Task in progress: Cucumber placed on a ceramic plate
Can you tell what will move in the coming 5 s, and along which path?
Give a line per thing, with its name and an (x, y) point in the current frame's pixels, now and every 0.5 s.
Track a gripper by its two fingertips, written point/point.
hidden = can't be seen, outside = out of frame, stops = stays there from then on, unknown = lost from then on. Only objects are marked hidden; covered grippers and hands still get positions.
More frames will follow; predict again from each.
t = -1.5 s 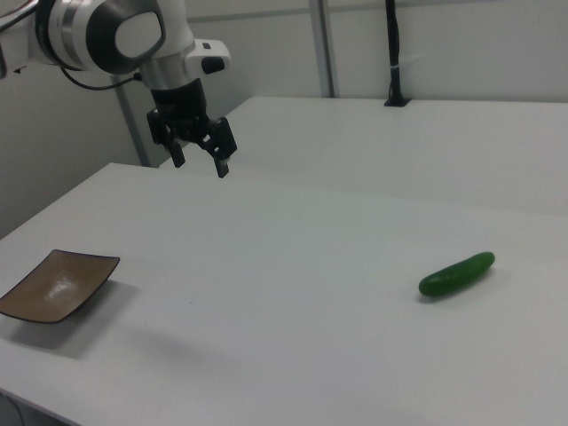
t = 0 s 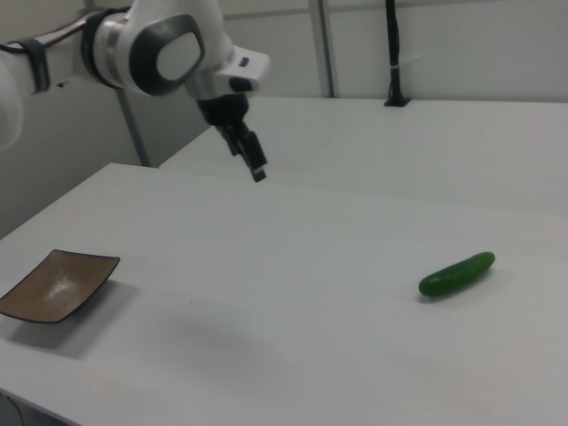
green cucumber: (457, 275) (457, 275) (457, 275) (457, 275) (457, 275) (457, 275) (456, 274) (456, 268) (440, 251) (377, 227) (314, 203)
gripper: (259, 178)/(238, 155) (351, 184)/(329, 158) (409, 212)/(385, 187) (445, 245)/(419, 220) (463, 268)/(435, 244) (471, 281)/(442, 258) (469, 283)/(447, 266) (467, 280)/(451, 271) (469, 252)/(454, 243) (426, 212)/(411, 205) (342, 191)/(328, 184)

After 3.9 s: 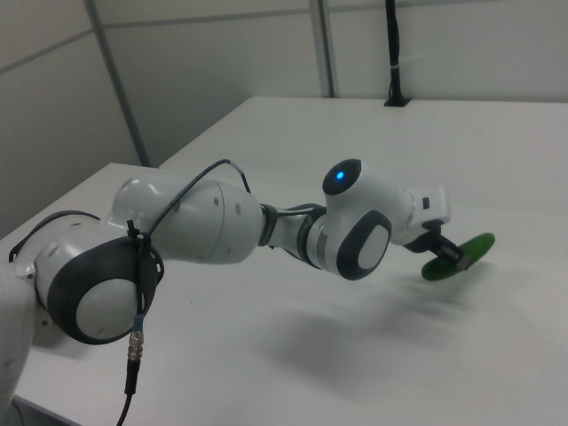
green cucumber: (458, 257) (395, 233) (332, 209) (269, 185) (190, 186) (120, 202) (80, 225) (58, 249) (60, 267) (62, 286) (61, 292)
gripper: (469, 266)/(454, 257) (443, 218)/(428, 210) (364, 195)/(350, 188) (284, 190)/(270, 183) (197, 192)/(182, 186) (129, 209)/(112, 204) (91, 222)/(75, 217) (64, 255)/(49, 250) (62, 265)/(44, 259) (68, 262)/(37, 251) (85, 235)/(53, 224)

